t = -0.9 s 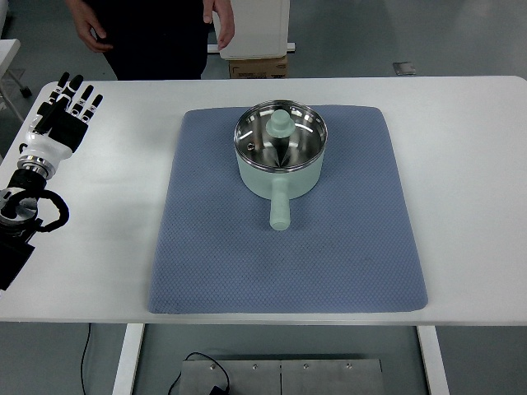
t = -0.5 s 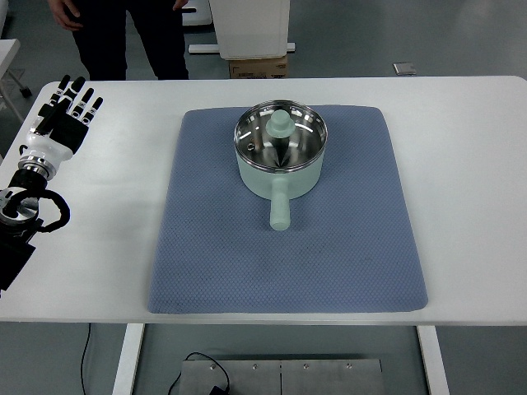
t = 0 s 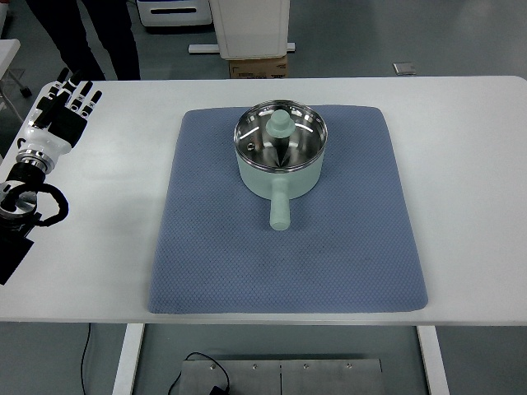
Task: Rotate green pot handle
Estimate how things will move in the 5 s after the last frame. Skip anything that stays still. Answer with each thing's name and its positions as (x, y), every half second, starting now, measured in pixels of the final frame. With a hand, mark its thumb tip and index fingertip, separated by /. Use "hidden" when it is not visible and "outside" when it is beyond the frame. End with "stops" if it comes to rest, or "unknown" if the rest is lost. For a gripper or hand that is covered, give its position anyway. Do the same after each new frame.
green pot with lid: (280, 154) (280, 154) (280, 154) (280, 154) (280, 154) (280, 154) (280, 154) (277, 154) (272, 153) (268, 152) (266, 150)
black and white robot hand: (79, 72)/(66, 69) outside (333, 58)/(329, 0) (390, 168)/(421, 98) (343, 241)/(390, 187) (300, 271)/(355, 227) (278, 260)/(332, 217) (263, 254)/(316, 211) (242, 243)/(293, 200) (219, 234)/(270, 192) (197, 214)/(244, 172)

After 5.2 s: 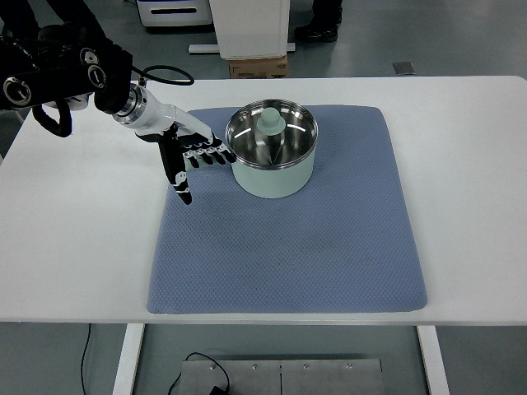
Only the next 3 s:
black and white robot hand: (189, 203)/(234, 161) (178, 193)/(222, 148) (166, 163)/(205, 116) (195, 105)/(211, 50) (156, 44)/(156, 19) (96, 38)/(86, 40) (82, 49)/(69, 53)

